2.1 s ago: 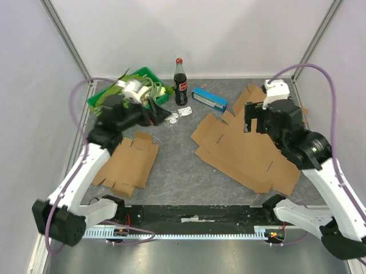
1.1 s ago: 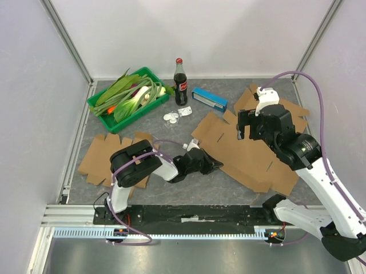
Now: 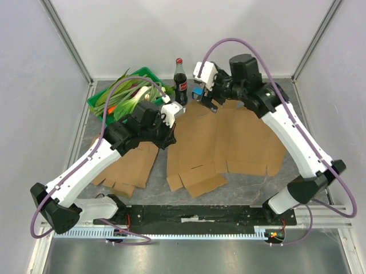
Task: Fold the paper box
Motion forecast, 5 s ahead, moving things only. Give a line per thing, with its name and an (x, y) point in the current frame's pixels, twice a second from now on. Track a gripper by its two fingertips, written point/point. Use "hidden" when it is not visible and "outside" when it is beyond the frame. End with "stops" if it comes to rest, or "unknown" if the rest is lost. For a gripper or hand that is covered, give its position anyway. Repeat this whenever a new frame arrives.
large brown cardboard box blank: (224, 143) (209, 138) (193, 133) (190, 133) (189, 134) (188, 135) (188, 136) (195, 136) (199, 141) (197, 148) (198, 152)
robot's left gripper: (176, 141)/(176, 141) (151, 121)/(165, 128) (131, 118)/(147, 118) (145, 95)/(159, 101) (150, 79)/(159, 88) (147, 74)/(154, 84) (150, 77)/(154, 87) (165, 87)/(165, 87) (187, 100)/(187, 100) (189, 106)/(189, 106) (181, 97)/(187, 109)
robot's right gripper: (199, 101)/(206, 82) (203, 94)/(203, 94) (228, 89)/(228, 89) (228, 97)/(228, 97) (228, 100)/(228, 100) (227, 101)/(227, 101) (227, 101)/(227, 101) (229, 100)/(244, 85) (207, 87)/(216, 67) (193, 106)/(194, 101) (204, 111)/(204, 111)

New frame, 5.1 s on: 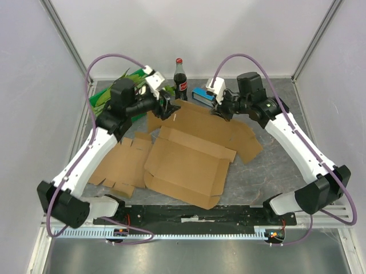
large brown cardboard box blank: (198, 153) (198, 152) (198, 152) (199, 152) (208, 154) (210, 154) (211, 153) (213, 153) (215, 154) (215, 159) (214, 165)
robot's left gripper: (172, 95)/(181, 106) (161, 96)/(172, 101) (157, 96)/(170, 102) (169, 99)/(177, 104) (181, 108)/(181, 108) (169, 121)/(179, 123) (176, 127)/(180, 127) (175, 133)/(177, 133) (165, 115)/(179, 116) (177, 114)/(179, 116) (185, 121)/(185, 121)
robot's right gripper: (210, 112)/(210, 112) (212, 110)/(212, 110) (213, 110)/(213, 110) (213, 110)/(213, 110) (211, 111)/(215, 106) (220, 108)/(220, 108) (220, 112)/(220, 112) (217, 121)/(217, 121) (226, 117)/(226, 117) (223, 122)/(223, 122) (224, 121)/(224, 121)

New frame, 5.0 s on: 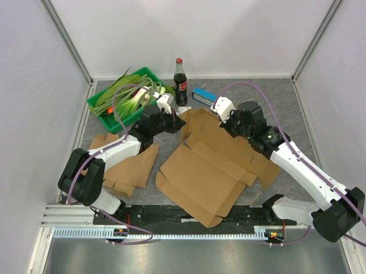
large brown cardboard box blank: (214, 166) (206, 170) (202, 171) (203, 172) (203, 172) (202, 172) (203, 168) (204, 167) (205, 166) stops
robot's left gripper: (185, 122)/(185, 122) (186, 130)/(186, 130) (179, 140)/(181, 140) (172, 131)/(177, 131) (189, 141)/(193, 136) (197, 135)/(198, 134) (196, 130)/(196, 130) (196, 130)/(196, 130) (194, 131)/(194, 131) (194, 131)/(194, 131) (167, 137)/(173, 137)
robot's right gripper: (224, 122)/(224, 122) (218, 130)/(218, 130) (211, 141)/(211, 141) (211, 141)/(211, 141) (208, 138)/(208, 138) (206, 137)/(206, 137) (202, 140)/(219, 130) (209, 145)/(216, 153) (229, 137)/(230, 144) (229, 138)/(229, 138) (231, 139)/(231, 139)

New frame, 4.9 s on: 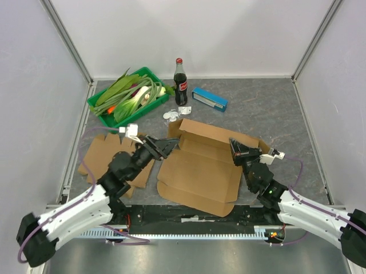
robot's left gripper: (173, 138)/(179, 138) (148, 140)/(155, 136) (171, 132)/(174, 132) (174, 143)/(182, 145) (179, 138)/(183, 139) (176, 136)/(181, 137) (179, 132)/(179, 132) (171, 141)/(176, 141) (172, 141)/(180, 143) (179, 132)/(179, 132) (170, 136)/(184, 138)

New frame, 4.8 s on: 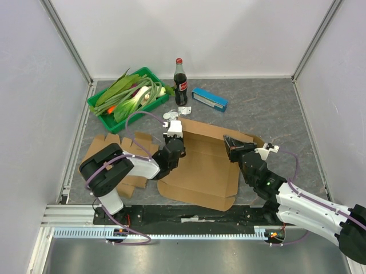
large brown cardboard box blank: (204, 163) (202, 165) (202, 165) (200, 164) (200, 163) (200, 162) (200, 162) (199, 162) (197, 162) stops
robot's left gripper: (178, 132)/(179, 132) (168, 144)/(183, 147) (165, 119)/(176, 116) (169, 127)/(173, 125) (161, 128)/(171, 127) (183, 141)/(192, 140) (167, 149)/(174, 149) (161, 142)/(167, 142) (166, 136)/(166, 136) stops
robot's right gripper: (224, 136)/(224, 136) (223, 136)/(223, 136) (220, 137)/(220, 137) (217, 134)/(217, 134) (213, 132)/(213, 132) (213, 131)/(213, 131) (214, 130)/(214, 130) (214, 130)/(214, 130) (212, 131)/(214, 135) (222, 137)/(237, 138) (220, 125)/(233, 125)

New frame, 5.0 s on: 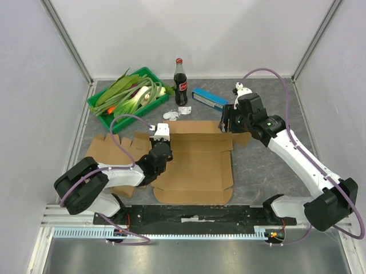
robot's right gripper: (219, 126)/(232, 125) (221, 126)/(225, 128) (223, 128)/(224, 128) (236, 141)/(240, 141) (232, 147)/(239, 149) (229, 142)/(234, 144) (221, 145)/(223, 145) (216, 144)/(221, 145) (235, 140)/(245, 141) (233, 167)/(233, 167) (236, 163)/(237, 164)

